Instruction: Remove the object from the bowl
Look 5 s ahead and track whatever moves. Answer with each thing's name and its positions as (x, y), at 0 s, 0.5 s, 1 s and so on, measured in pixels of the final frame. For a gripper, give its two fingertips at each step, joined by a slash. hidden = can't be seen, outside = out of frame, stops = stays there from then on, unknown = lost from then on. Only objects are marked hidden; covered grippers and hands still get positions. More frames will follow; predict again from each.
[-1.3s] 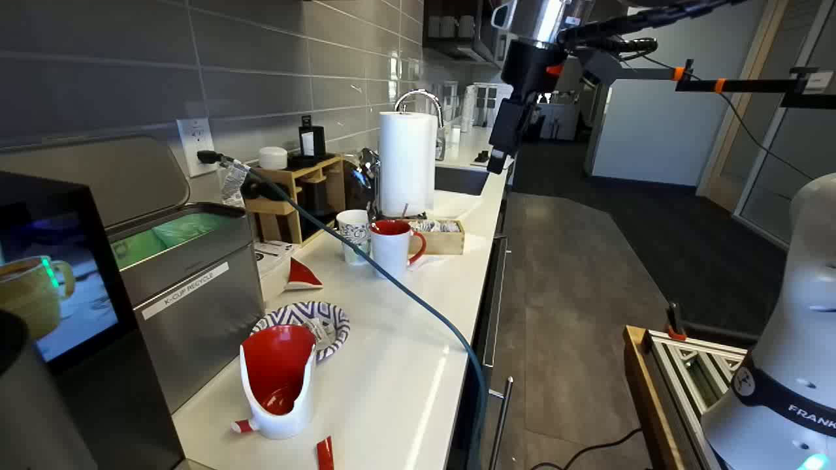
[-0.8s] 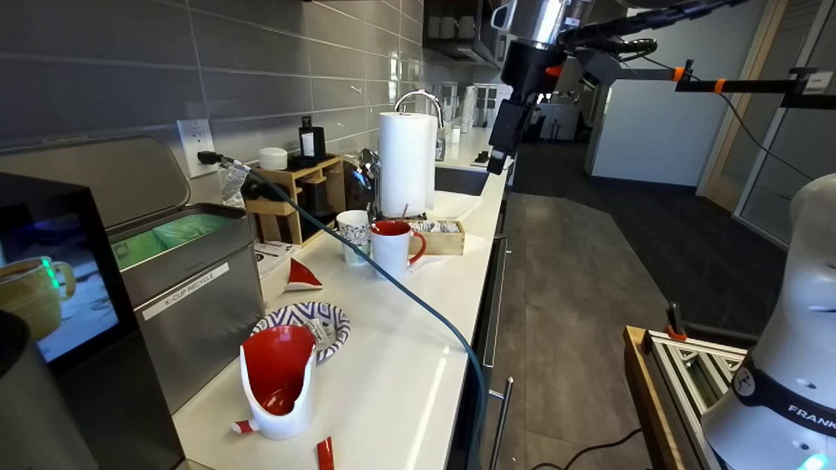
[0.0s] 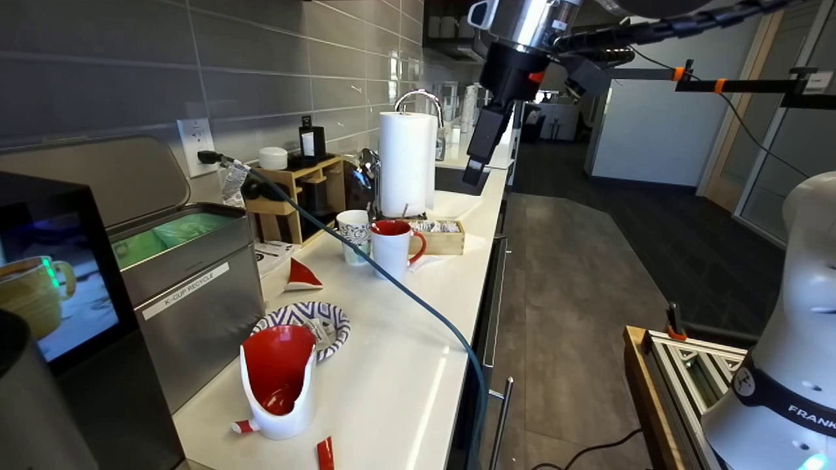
crumpled white wrapper: (306, 334) (306, 334) (306, 334) (306, 334) (306, 334) (306, 334) (304, 336) (297, 335) (291, 311) (361, 306) (408, 326)
gripper: (480, 163)/(469, 184) (422, 200)/(416, 235) (361, 224)/(356, 263) (354, 230)/(350, 270) (332, 271)/(337, 311) (305, 284)/(308, 319) (307, 311)/(308, 332) (301, 331)/(301, 332) (306, 297)/(306, 297) (384, 264)/(384, 264) (423, 313)/(424, 313)

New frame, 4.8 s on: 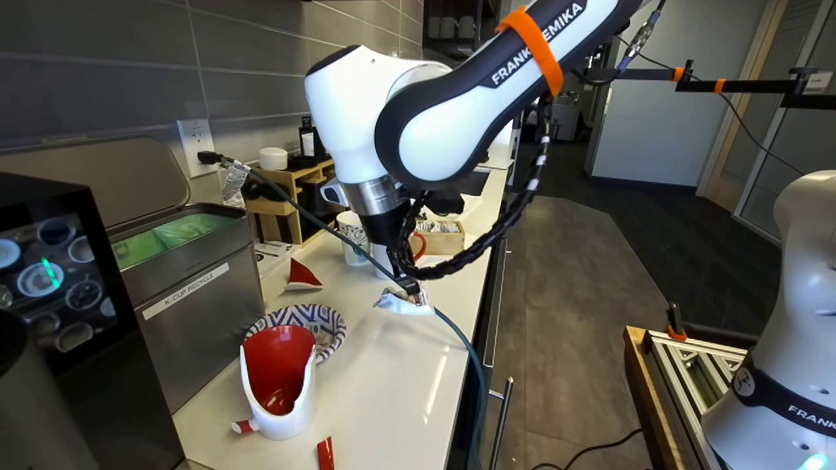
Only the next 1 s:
crumpled white wrapper: (404, 303) (414, 358) (417, 375)
gripper: (414, 290)/(414, 290) (423, 343)/(424, 344) (415, 351)/(422, 373)

